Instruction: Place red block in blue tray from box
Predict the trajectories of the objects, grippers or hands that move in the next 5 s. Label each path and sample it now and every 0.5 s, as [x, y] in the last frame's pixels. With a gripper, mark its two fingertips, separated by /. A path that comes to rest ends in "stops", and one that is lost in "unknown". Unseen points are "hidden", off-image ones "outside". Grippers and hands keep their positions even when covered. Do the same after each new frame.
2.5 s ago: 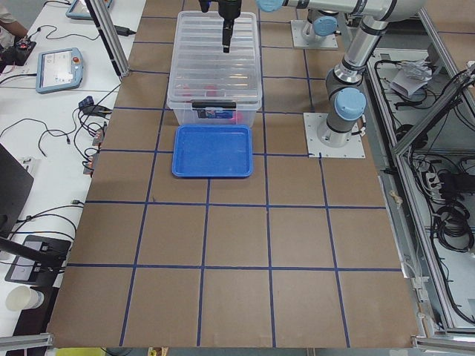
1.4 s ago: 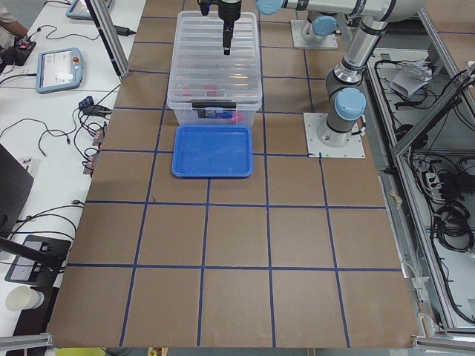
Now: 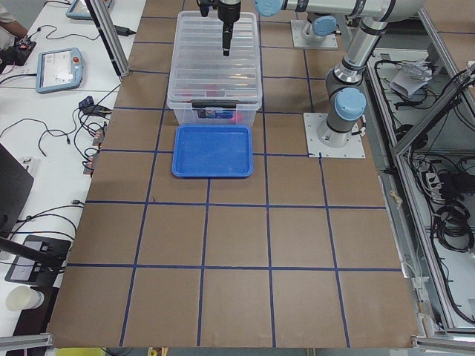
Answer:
clear plastic box lid: [216, 55] [216, 55] [216, 54] [216, 52] [216, 47] [217, 40] [217, 32] [218, 25] stops
robot's left gripper: [226, 56]/[228, 42] [225, 56]/[227, 42] [225, 56]/[227, 42] [224, 57]/[226, 43] [224, 57]/[226, 43] [223, 56]/[225, 42] [218, 59]/[219, 44] [216, 63]/[216, 49] [211, 76]/[211, 62] [206, 92]/[206, 77] [207, 100]/[207, 86]
robot's right gripper: [216, 11]/[219, 1] [215, 16]/[217, 7] [214, 19]/[216, 9] [213, 17]/[215, 8] [213, 13]/[215, 4] [213, 8]/outside [214, 3]/outside outside outside outside outside

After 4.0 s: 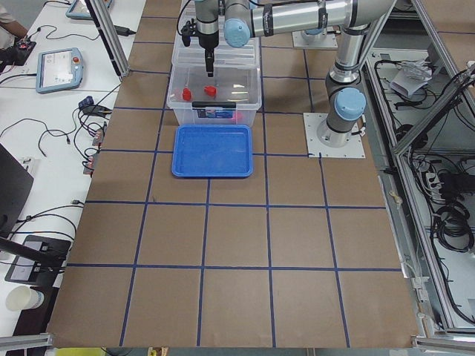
red block: hidden hidden hidden hidden hidden hidden hidden [209, 79] [209, 91] [207, 114] [207, 132]
robot's left gripper: [211, 77]/[211, 63] [206, 92]/[206, 78] [207, 100]/[207, 86] [208, 109]/[207, 95] [210, 115]/[208, 102] [210, 113]/[209, 107] [205, 104]/[204, 99] [205, 87]/[205, 81] [205, 93]/[205, 87] [205, 122]/[206, 115] [204, 145]/[205, 138]

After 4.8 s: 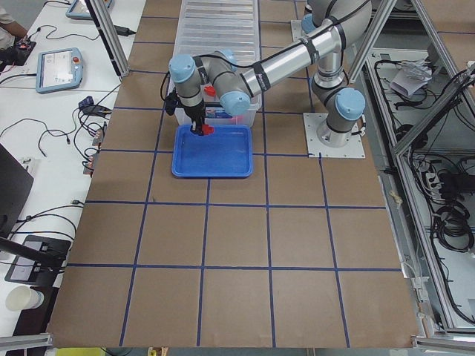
clear plastic box lid: [218, 22] [218, 22] [218, 22] [218, 22] [218, 21] [218, 20] [218, 20] [218, 21] [218, 28] [217, 36] [216, 46]
red block: [206, 130] [209, 138] [211, 146] [213, 155] stops
robot's left gripper: [202, 136]/[204, 130] [210, 155]/[211, 149] [211, 158]/[212, 149] [210, 145]/[211, 128] [207, 92]/[206, 76] [213, 68]/[212, 53] [217, 68]/[215, 53] [218, 63]/[215, 49] [219, 59]/[218, 45] stops
robot's right gripper: outside outside outside outside outside outside outside outside outside [221, 3]/outside [220, 9]/[222, 0]

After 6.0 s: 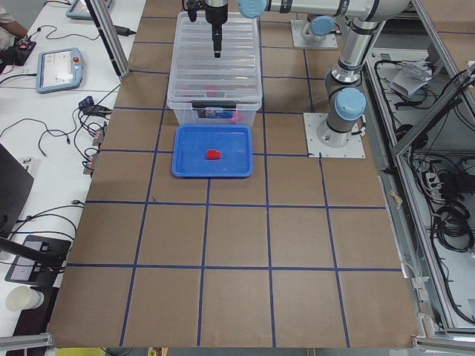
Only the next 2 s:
robot's right gripper: [218, 12]/[221, 3] outside outside outside outside

